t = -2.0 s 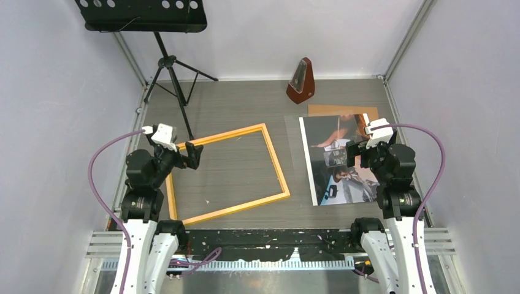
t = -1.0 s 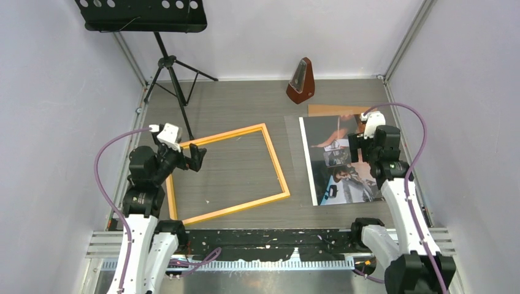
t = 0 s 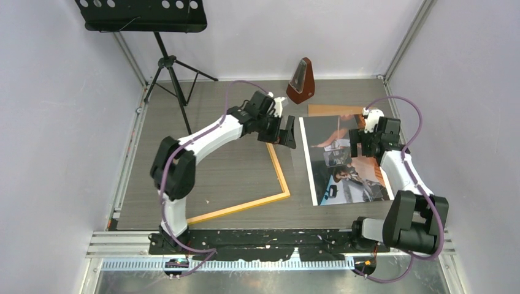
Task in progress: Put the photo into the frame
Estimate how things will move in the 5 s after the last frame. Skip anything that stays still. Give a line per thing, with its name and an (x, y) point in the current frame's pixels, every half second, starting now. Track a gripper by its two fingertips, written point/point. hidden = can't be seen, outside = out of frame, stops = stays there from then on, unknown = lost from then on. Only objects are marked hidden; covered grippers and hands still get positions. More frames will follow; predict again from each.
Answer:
robot's left gripper: (277, 143)/(295, 146) (284, 155)/(303, 154) (285, 158)/(304, 158) (285, 159)/(304, 159) (286, 160)/(305, 159) (289, 161)/(308, 160) (292, 161)/(311, 160) (292, 162)/(311, 160) (295, 163)/(310, 160) (298, 162)/(310, 158) (299, 161)/(309, 157)
robot's right gripper: (353, 150)/(376, 147) (349, 157)/(371, 155) (349, 149)/(370, 148) stops

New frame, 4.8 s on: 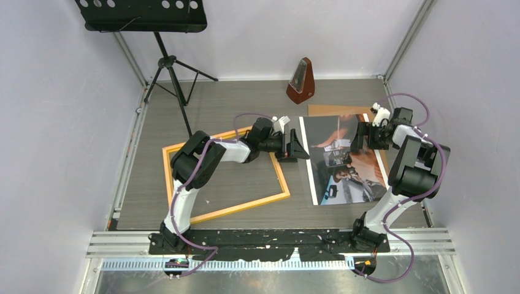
clear plastic sheet: (327, 159) (327, 159) (321, 157) (319, 157) (317, 153) (308, 142) (291, 130) (255, 138) (220, 145) (208, 148) (206, 149)
robot's left gripper: (299, 161)/(309, 157) (299, 160)/(310, 157) (299, 164)/(309, 161) (296, 164)/(305, 162) (297, 157)/(300, 157) (298, 154)/(298, 154) (271, 127)/(271, 127) (220, 132)/(220, 132) (204, 140)/(204, 140) (191, 138)/(191, 138) (190, 136)/(191, 136)
robot's right gripper: (350, 146)/(367, 147) (348, 146)/(363, 148) (342, 149)/(354, 152) (342, 149)/(354, 153) (342, 149)/(354, 153) (344, 148)/(359, 152) (347, 141)/(366, 139) (309, 151)/(326, 141) (288, 163)/(303, 150) (273, 170)/(286, 158) (274, 172)/(282, 165)

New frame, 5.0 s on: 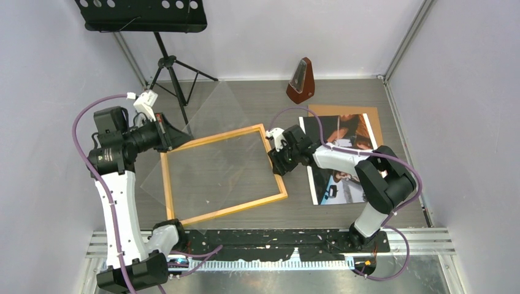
wooden picture frame: (219, 174) (221, 173) (221, 173) (221, 173) (223, 172) (233, 164) (240, 161) (246, 158) (251, 156) stops
robot's left gripper: (190, 136)/(191, 136) (191, 135)/(191, 135) (192, 133)/(192, 133) (191, 132)/(192, 132) (192, 132)/(192, 132) (193, 132)/(193, 132) (194, 133)/(194, 133) (194, 131)/(194, 131) (195, 129)/(195, 129) (194, 124)/(194, 124) (195, 123)/(195, 123)
robot's right gripper: (275, 171)/(282, 165) (281, 158)/(283, 157) (280, 158)/(286, 152) (275, 172)/(283, 164) (278, 170)/(281, 167) (286, 149)/(289, 147) (290, 131)/(292, 128) (287, 126)/(288, 122) (286, 121)/(287, 114) (286, 120)/(296, 107) (294, 142)/(309, 136)

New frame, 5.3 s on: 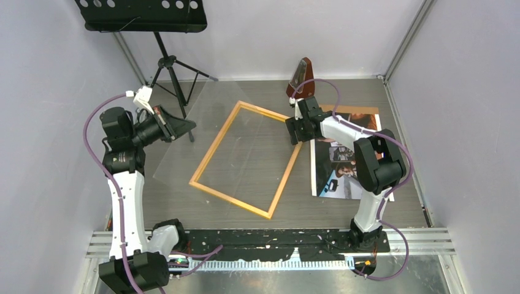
clear plastic sheet: (214, 141) (214, 141) (220, 141) (233, 140) (246, 140) (252, 141) (255, 143) stops
robot's left gripper: (194, 123)/(194, 123) (195, 123)/(195, 123) (198, 124)/(198, 124) (210, 122)/(210, 122) (225, 119)/(225, 119) (230, 120)/(230, 120) (231, 123)/(231, 123) (231, 124)/(231, 124) stops
robot's right gripper: (292, 142)/(306, 138) (293, 144)/(303, 141) (294, 139)/(301, 137) (289, 141)/(304, 136) (304, 128)/(319, 126) (308, 137)/(322, 134) stops

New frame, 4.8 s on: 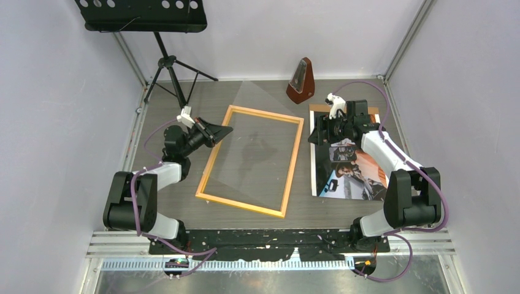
robot's right gripper: (309, 140)/(323, 137) (310, 139)/(323, 136) (310, 140)/(323, 137) (301, 147)/(312, 145) (293, 155)/(302, 154) (292, 155)/(300, 154) (294, 156)/(300, 155) stops

